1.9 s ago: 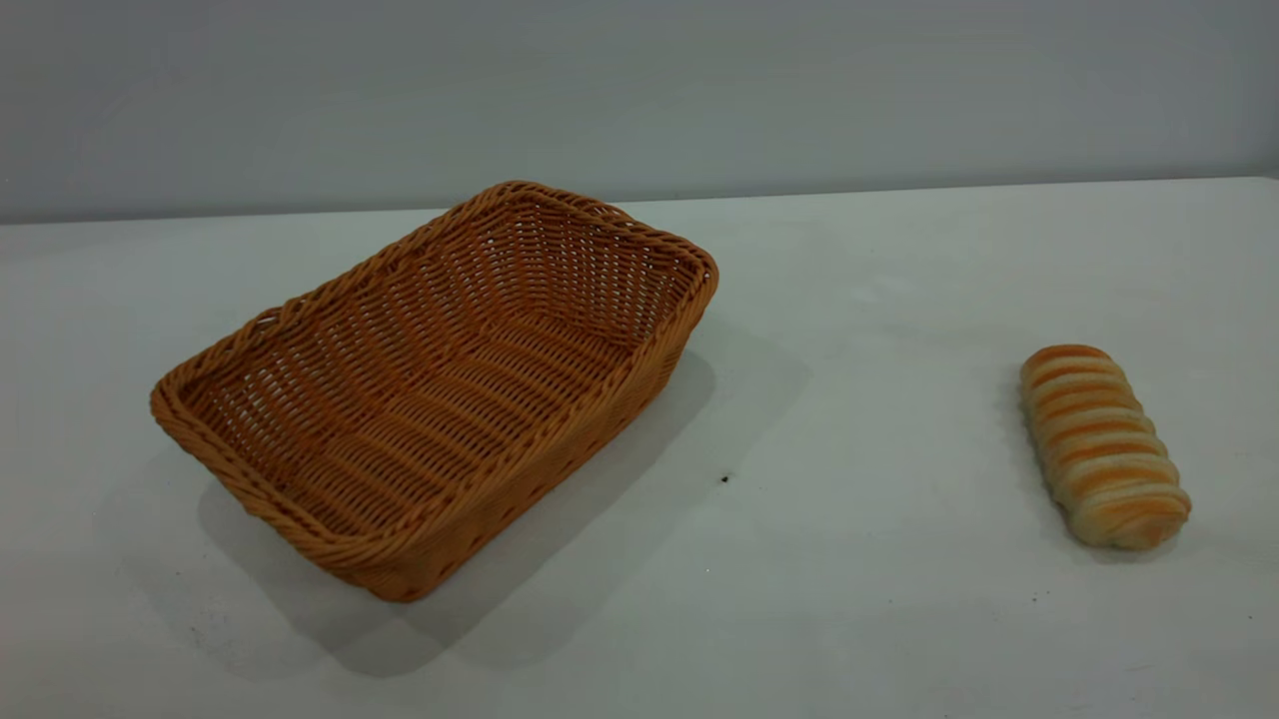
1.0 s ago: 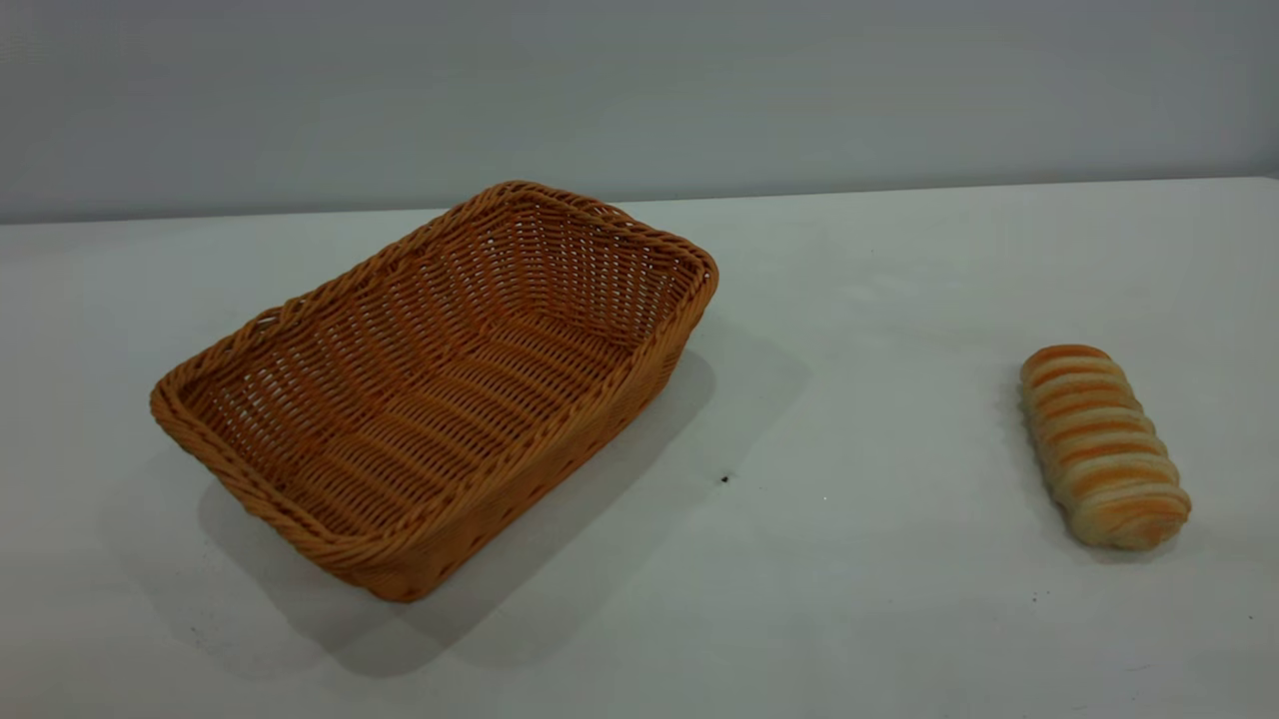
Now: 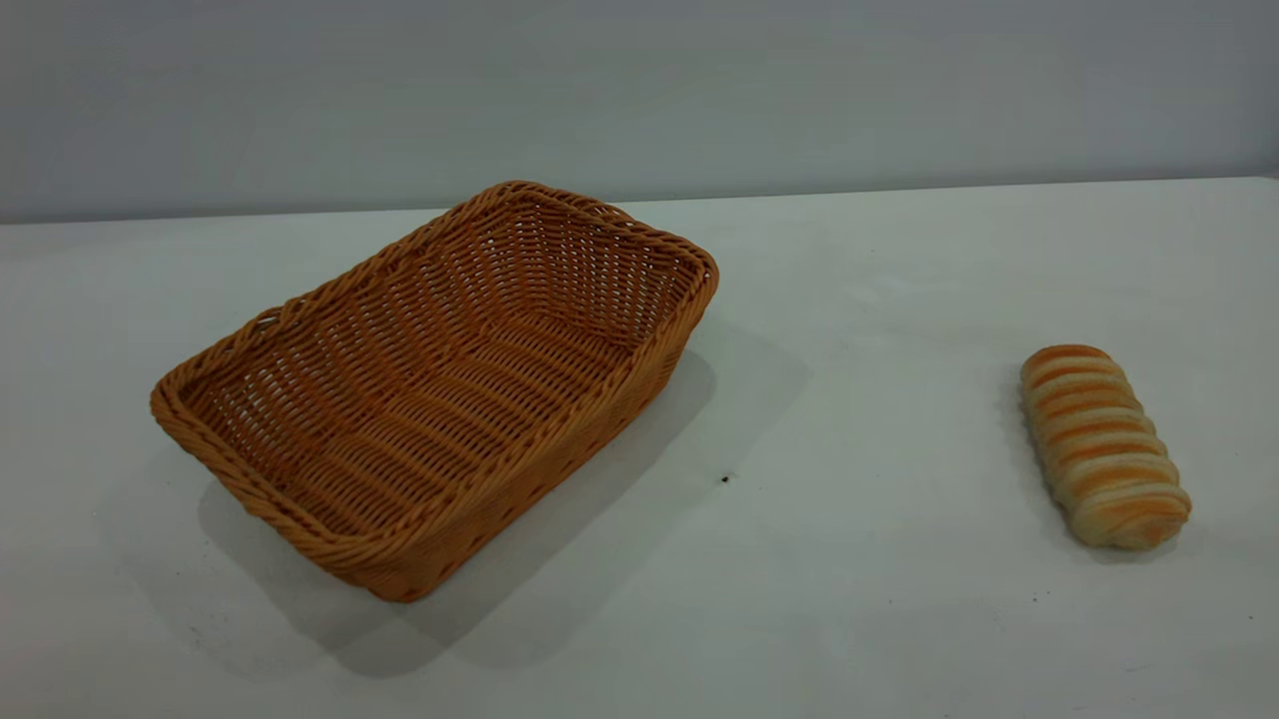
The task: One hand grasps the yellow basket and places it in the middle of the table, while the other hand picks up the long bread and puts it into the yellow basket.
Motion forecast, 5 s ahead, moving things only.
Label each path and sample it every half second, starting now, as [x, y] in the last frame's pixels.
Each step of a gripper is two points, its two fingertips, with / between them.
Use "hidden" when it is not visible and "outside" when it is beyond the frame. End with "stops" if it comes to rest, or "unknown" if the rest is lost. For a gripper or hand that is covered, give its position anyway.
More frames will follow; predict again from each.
yellow-brown wicker basket: [436, 387] [436, 387] [436, 387] [436, 387] [436, 387] [436, 387] [436, 387] [436, 387] [484, 372] [553, 372] [628, 349]
robot's left gripper: outside outside outside outside outside/[17, 378] [94, 413]/[186, 377] [153, 469]/[254, 426] [212, 497]/[305, 454] [269, 482]/[306, 462] [323, 407]/[337, 399] [394, 353]/[406, 347]

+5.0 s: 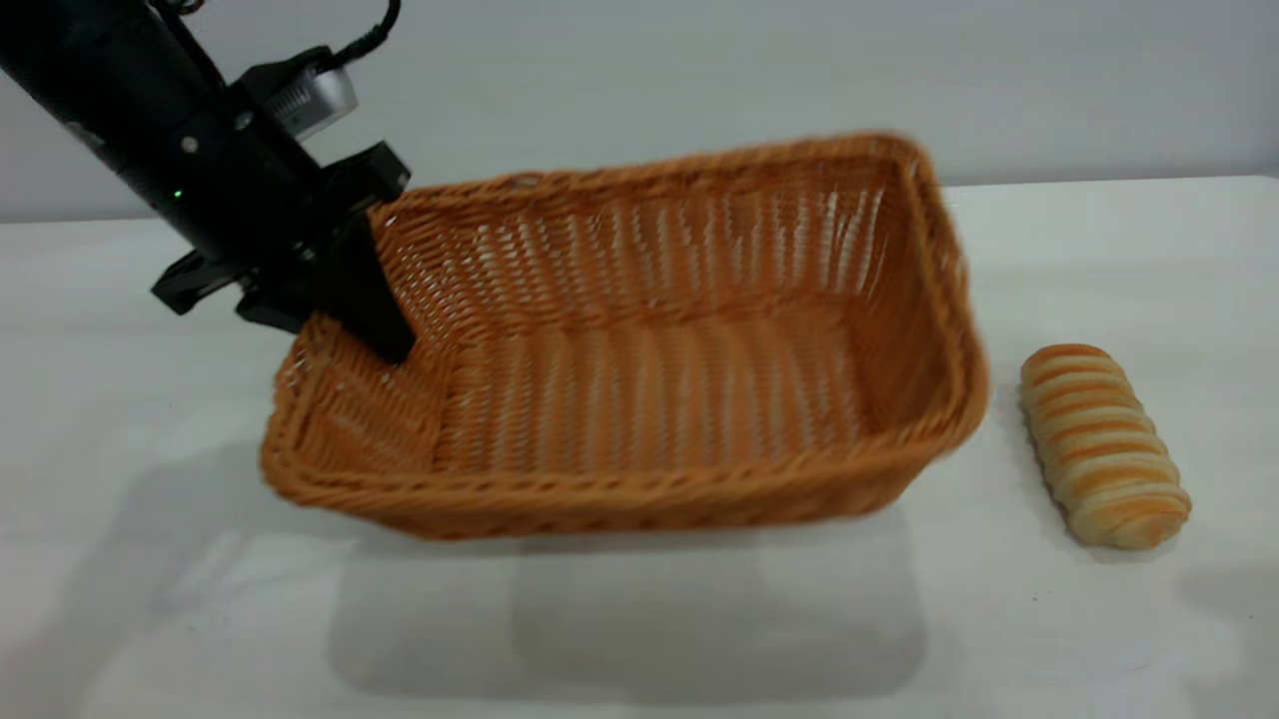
yellow-brown wicker basket: [633, 347] [584, 414] [584, 441] [585, 468] stops
long striped bread: [1103, 447] [1103, 447] [1103, 447] [1103, 447] [1103, 447] [1100, 447] [1102, 447] [1131, 314] [965, 196] [747, 307] [707, 371]
robot's left gripper: [386, 359]/[400, 353] [352, 406]/[366, 402] [344, 456]/[385, 445] [321, 466]/[410, 438] [301, 267]/[383, 244] [271, 157]/[352, 133] [239, 68]/[323, 40] outside outside outside outside
robot's right gripper: outside outside [1245, 260]/outside [1152, 280]/[1259, 265] [1110, 420]/[1205, 406] [1062, 455]/[1150, 444] [1106, 459]/[1116, 458] [1141, 313]/[1150, 311] [1003, 163]/[1010, 160] [739, 312]/[746, 307] [687, 441]/[715, 418]

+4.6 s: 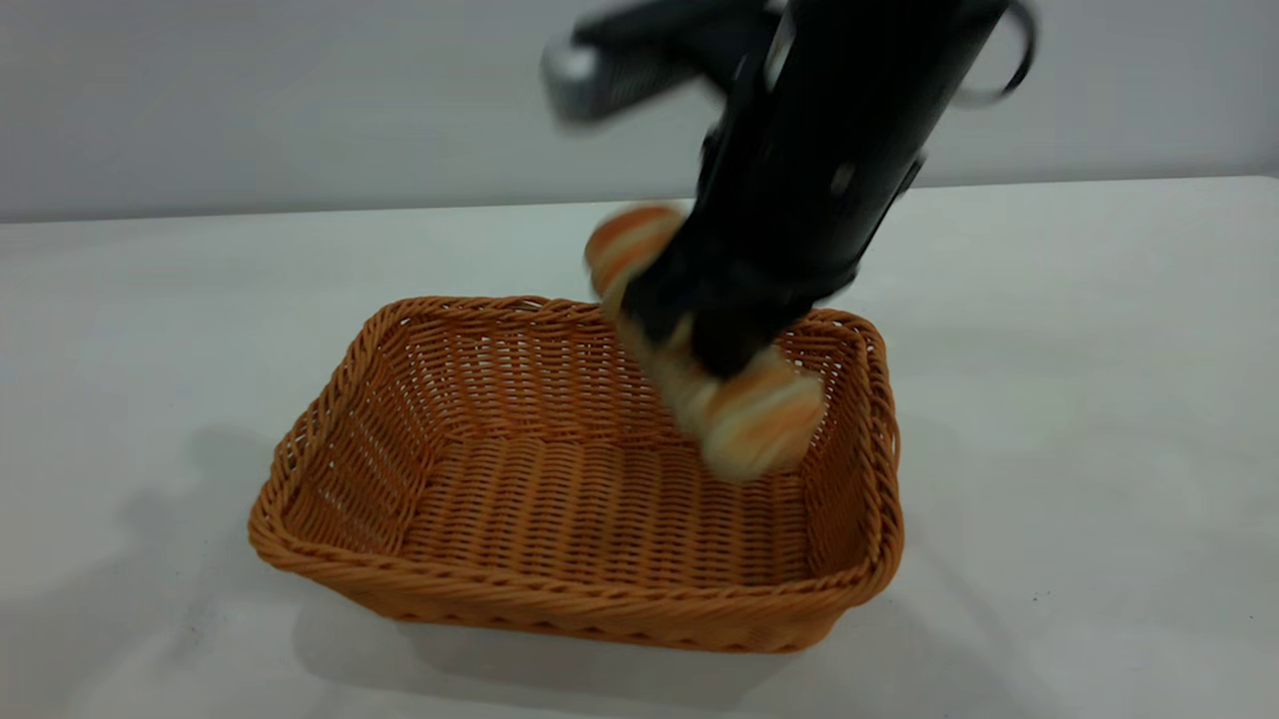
long striped bread: [703, 342] [708, 379] [713, 416] [717, 454] stops
robot's right gripper: [718, 358]/[725, 354] [674, 443]/[718, 405] [660, 427]/[727, 369] [747, 197]/[823, 139] outside outside outside outside outside outside outside

